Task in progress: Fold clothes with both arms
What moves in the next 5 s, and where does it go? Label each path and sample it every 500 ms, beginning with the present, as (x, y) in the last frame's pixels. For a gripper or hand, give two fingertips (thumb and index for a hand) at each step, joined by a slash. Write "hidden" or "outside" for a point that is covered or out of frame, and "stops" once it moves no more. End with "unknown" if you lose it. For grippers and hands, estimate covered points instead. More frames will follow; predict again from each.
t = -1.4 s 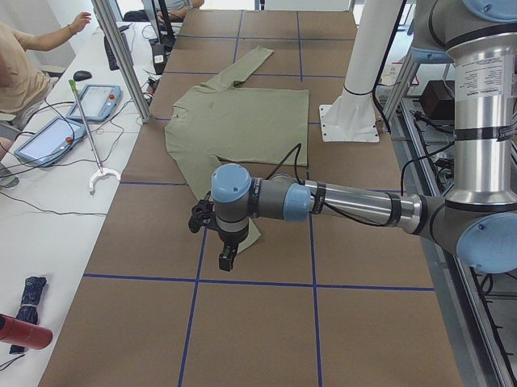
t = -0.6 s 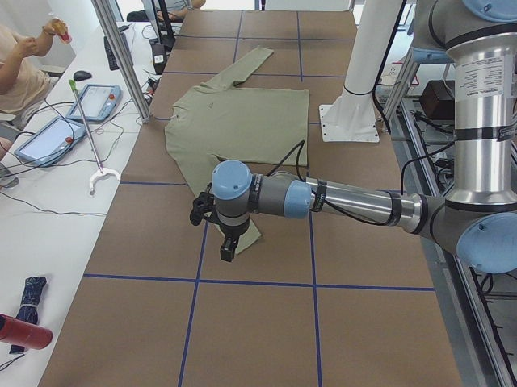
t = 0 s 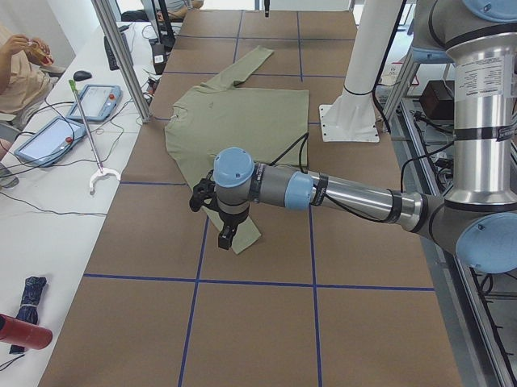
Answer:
human hand on the left: (26, 40)/(30, 42) (22, 39)/(27, 41) (18, 38)/(23, 41) (14, 36)/(20, 40) (11, 34)/(18, 38) (10, 35)/(17, 39) (10, 36)/(16, 39) (10, 35)/(17, 39) (13, 37)/(20, 40) (17, 40)/(24, 43) (21, 44)/(28, 45)
human hand on the right: (39, 50)/(45, 46) (32, 42)/(35, 37) (25, 35)/(25, 28) (19, 27)/(16, 20) (11, 23)/(8, 16) (8, 19)/(5, 12) (5, 15)/(2, 8) (7, 18)/(4, 11) (14, 26)/(13, 20) (24, 36)/(27, 30) (34, 45)/(40, 41)
robot's left gripper: (228, 244)/(239, 218) (228, 239)/(240, 213) (225, 233)/(238, 207) (227, 231)/(236, 204) stops
robot's right gripper: (268, 18)/(267, 13) (266, 29)/(268, 24) (266, 36)/(268, 31) (264, 40)/(267, 36) (257, 45)/(260, 41) (257, 48)/(260, 43) (258, 49)/(260, 45) (259, 49)/(261, 46) (259, 47)/(259, 47) (250, 53)/(250, 53) (230, 74)/(230, 74)

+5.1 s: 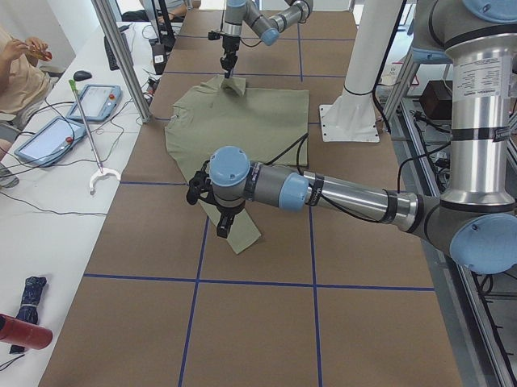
human hand on the left: (22, 44)/(28, 46) (30, 52)/(37, 55) (38, 60)/(45, 64) (42, 64)/(50, 68) (41, 64)/(49, 68) (40, 63)/(49, 68) (40, 63)/(48, 68) (29, 51)/(37, 54) (21, 42)/(28, 45) (24, 46)/(30, 49) (26, 49)/(32, 52)
human hand on the right: (36, 47)/(42, 43) (26, 38)/(30, 32) (17, 28)/(18, 22) (10, 21)/(9, 14) (7, 16)/(5, 9) (3, 11)/(1, 4) (5, 14)/(3, 6) (21, 31)/(24, 26) (35, 44)/(42, 41) (39, 44)/(46, 41) (45, 43)/(52, 40)
robot's left gripper: (226, 231)/(235, 204) (226, 232)/(235, 206) (226, 232)/(236, 205) (225, 229)/(235, 203) (221, 244)/(229, 218) (228, 250)/(234, 226) (234, 250)/(240, 228) (233, 256)/(238, 235) (235, 255)/(240, 237) (236, 244)/(237, 241) (238, 215)/(238, 214)
robot's right gripper: (227, 79)/(228, 78) (223, 110)/(223, 110) (221, 125)/(222, 124) (218, 130)/(224, 126) (217, 103)/(228, 101) (227, 68)/(236, 67) (232, 52)/(239, 51) stops

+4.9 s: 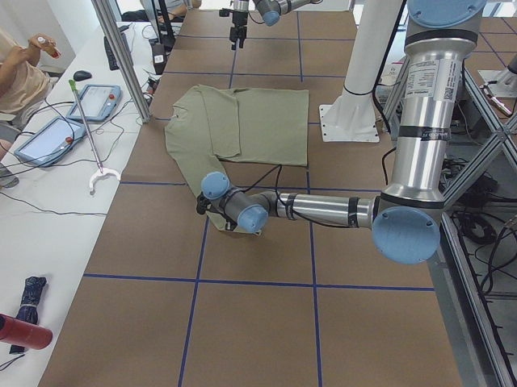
olive green long-sleeve shirt: (232, 135) (233, 130) (235, 125) stops
human hand on the left: (26, 49)/(32, 52) outside outside outside outside outside (50, 69)/(57, 71) (25, 33)/(26, 27) (18, 20)/(15, 13) (24, 27)/(19, 22) outside
human hand on the right: (43, 44)/(50, 41) (65, 36)/(71, 31) (88, 28)/(92, 22) (86, 37)/(90, 32) (75, 53)/(80, 49) (64, 68)/(70, 66) (61, 69)/(67, 67) (58, 71)/(64, 71) (57, 71)/(63, 73) (57, 70)/(63, 72) (59, 68)/(65, 69)
robot's left gripper: (238, 220)/(238, 219) (231, 148)/(231, 148) (233, 86)/(233, 85) (237, 73)/(237, 73) (240, 76)/(238, 66) (250, 83)/(247, 65) (250, 101)/(249, 83) (251, 108)/(251, 89) stops
robot's right gripper: (234, 50)/(241, 49) (236, 40)/(243, 38) (245, 33)/(250, 30) (245, 31)/(250, 28) (244, 31)/(250, 28) (247, 39)/(253, 37) (266, 67)/(273, 64) (292, 87)/(300, 83) (303, 92)/(312, 88) (304, 95)/(312, 90) (305, 94)/(309, 91)

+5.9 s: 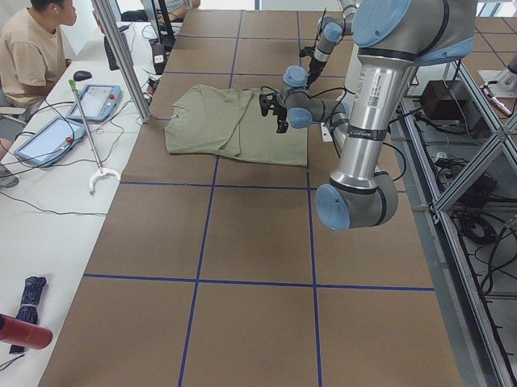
human hand on the right: (66, 64)/(71, 62) outside outside outside outside outside (61, 70)/(67, 70) (56, 76)/(62, 78) stops
robot's left gripper: (278, 132)/(274, 116) (298, 156)/(292, 141) (307, 161)/(301, 148) (308, 164)/(301, 151) (307, 167)/(301, 155) (305, 165)/(303, 161) (304, 158)/(304, 157) (317, 145)/(317, 144) (323, 133)/(323, 132) (290, 120)/(290, 120) (243, 124)/(243, 123)
robot's right gripper: (306, 90)/(306, 90) (305, 89)/(305, 89) (305, 89)/(305, 89) (305, 89)/(305, 88) (304, 88)/(305, 88) (304, 88)/(305, 88) (303, 86)/(304, 86) (305, 81)/(306, 81) (306, 74)/(306, 74) (280, 72)/(280, 72) (241, 73)/(242, 73)

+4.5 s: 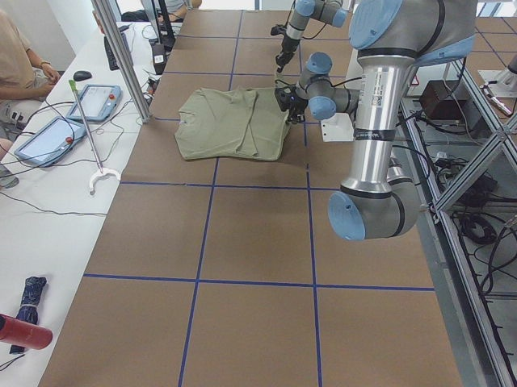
olive green long-sleeve shirt: (236, 123) (230, 123) (224, 123) (218, 123) stops
robot's left gripper: (288, 120)/(288, 120) (241, 124)/(241, 123) (207, 136)/(207, 136) (196, 149)/(196, 149) (193, 153)/(193, 152) (192, 153)/(192, 152) (192, 152)/(190, 141) (195, 141)/(194, 127) stops
robot's right gripper: (278, 72)/(278, 72) (240, 74)/(240, 73) (213, 81)/(213, 81) (203, 84)/(204, 84) (202, 85)/(202, 85) (202, 85)/(202, 85) (199, 83)/(206, 79) (228, 81)/(236, 79) (245, 87)/(253, 84) (243, 88)/(251, 85) (243, 87)/(248, 85)

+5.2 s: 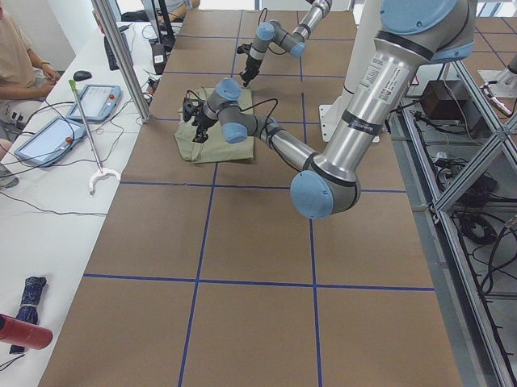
olive green long-sleeve shirt: (217, 125) (228, 118) (239, 111) (259, 104) (270, 102) (272, 102) (272, 102) (272, 102) (271, 102) (264, 106) (255, 111)
human hand on the left: (51, 84)/(57, 86) (51, 84)/(57, 86) (51, 84)/(57, 86) (51, 84)/(57, 86) (51, 84)/(57, 86) (39, 72)/(45, 72) (23, 56)/(29, 53) (7, 39)/(14, 33) (2, 35)/(9, 28) (9, 42)/(14, 35) (16, 48)/(21, 41)
robot's left gripper: (194, 141)/(194, 126) (195, 139)/(194, 125) (205, 132)/(205, 117) (233, 120)/(232, 105) (254, 120)/(250, 106) (269, 132)/(264, 121) (273, 140)/(268, 130) (273, 139)/(269, 131) (267, 136)/(266, 135) (243, 142)/(243, 141) (192, 133)/(192, 133)
robot's right gripper: (244, 86)/(246, 86) (251, 82)/(251, 82) (286, 75)/(286, 75) (313, 75)/(313, 75) (328, 77)/(330, 75) (300, 69)/(309, 64) (280, 68)/(289, 64) stops

